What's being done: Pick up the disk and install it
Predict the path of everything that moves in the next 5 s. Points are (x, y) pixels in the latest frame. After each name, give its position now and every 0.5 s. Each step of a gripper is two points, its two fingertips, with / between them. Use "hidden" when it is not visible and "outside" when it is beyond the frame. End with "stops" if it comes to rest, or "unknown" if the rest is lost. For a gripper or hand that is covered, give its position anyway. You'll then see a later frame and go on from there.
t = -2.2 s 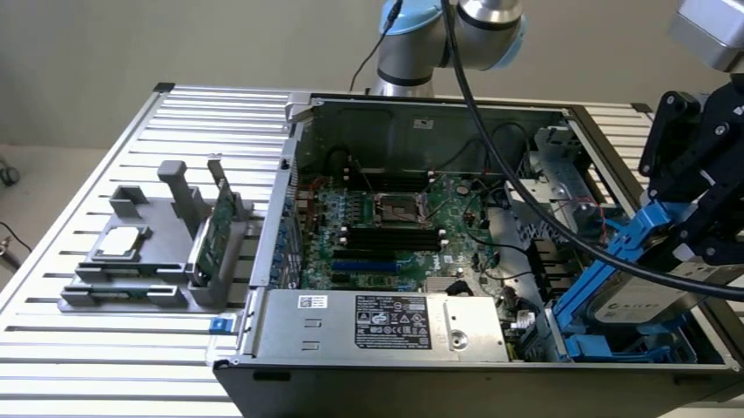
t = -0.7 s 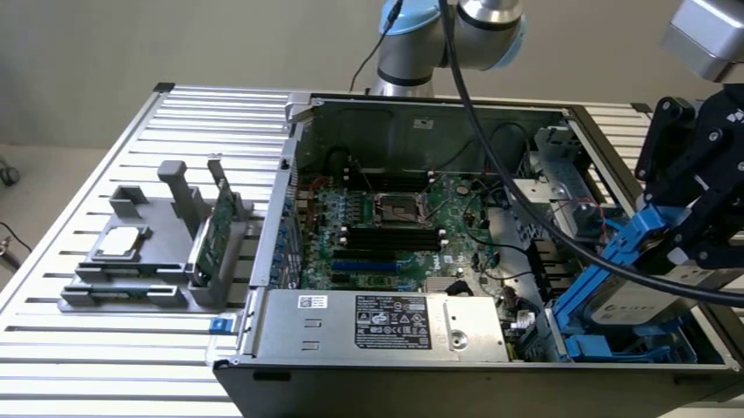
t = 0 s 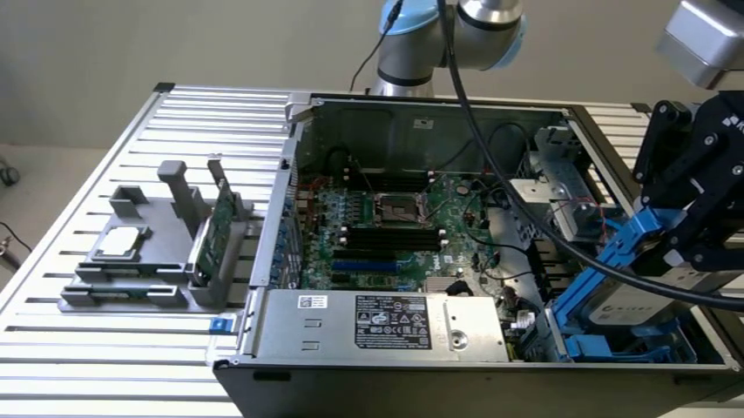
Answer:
hard disk in blue caddy: (645, 274) (643, 276) (641, 279) (639, 282) (636, 285) (634, 289) (632, 294) (628, 300) (624, 305) (620, 311) (616, 315)
gripper: (627, 256)/(641, 281) (623, 257)/(636, 282) (620, 259)/(632, 284) (617, 261)/(629, 286) (615, 265)/(628, 290) (615, 269)/(627, 294) (613, 274)/(625, 299) (609, 280)/(620, 306) (604, 285)/(615, 310) stops

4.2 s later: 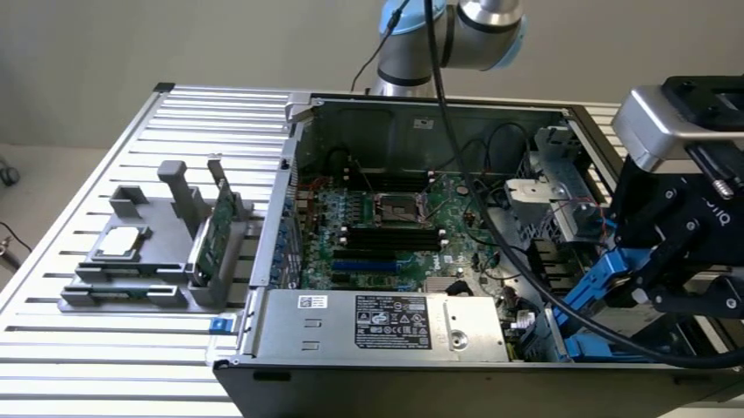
hard disk in blue caddy: (622, 308) (618, 312) (614, 317) (611, 322) (605, 328) (587, 346) stops
gripper: (603, 286)/(614, 311) (601, 288)/(612, 313) (599, 288)/(611, 315) (597, 285)/(612, 320) (599, 284)/(613, 318) (601, 280)/(617, 314) (603, 278)/(619, 312) (606, 275)/(622, 309) (612, 282)/(621, 299) stops

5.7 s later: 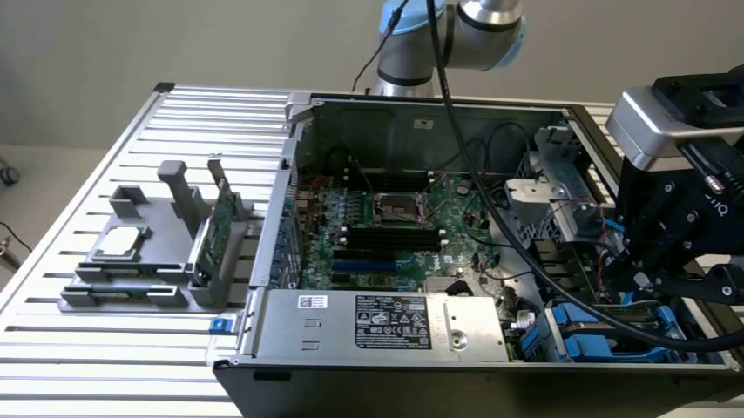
gripper: (614, 286)/(619, 296) (614, 286)/(619, 296) (614, 284)/(618, 294) (611, 277)/(615, 287) (608, 267)/(611, 277) (608, 262)/(609, 272) (611, 263)/(611, 273) (614, 264)/(614, 273) (617, 266)/(616, 275) (620, 268)/(618, 276) (623, 270)/(620, 278)

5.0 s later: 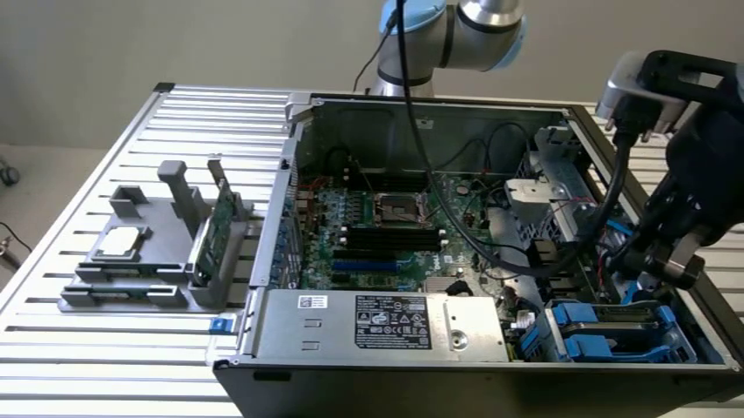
gripper: (623, 270)/(620, 278) (627, 272)/(622, 280) (630, 274)/(625, 281) (633, 277)/(627, 283) (636, 280)/(629, 285) (640, 282)/(631, 288) (646, 284)/(630, 292) (649, 287)/(631, 294) (653, 286)/(634, 292) (674, 285)/(655, 291) (687, 286)/(669, 292)

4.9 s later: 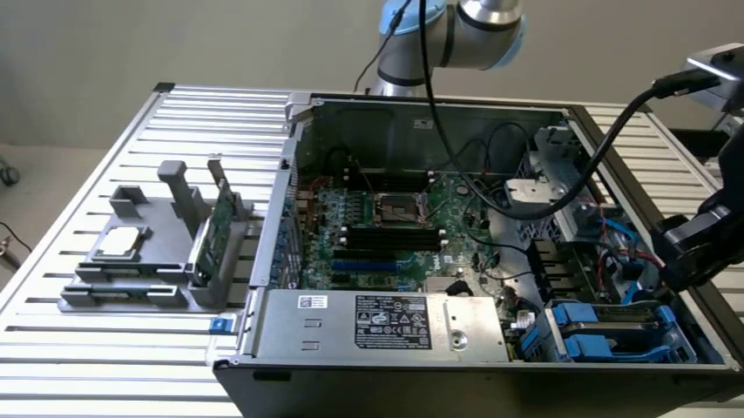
gripper: (687, 285)/(669, 291) (685, 291)/(667, 296) (684, 291)/(664, 295) (684, 292)/(664, 295) (681, 291)/(661, 293) (676, 287)/(655, 289) (670, 282)/(650, 284) (668, 280)/(648, 282) (666, 278)/(646, 280) stops

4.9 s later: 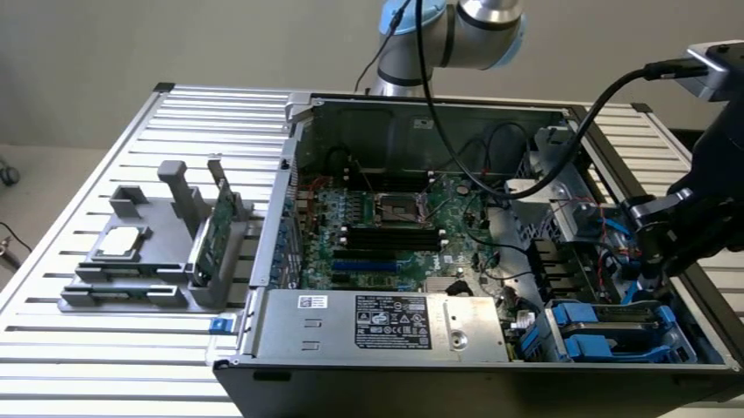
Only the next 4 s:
gripper: (662, 276)/(642, 277) (662, 274)/(642, 276) (666, 275)/(646, 276) (662, 277)/(642, 279) (658, 278)/(638, 279) (648, 273)/(630, 274) (648, 273)/(629, 274) (657, 289)/(638, 291) (659, 293)/(640, 294)

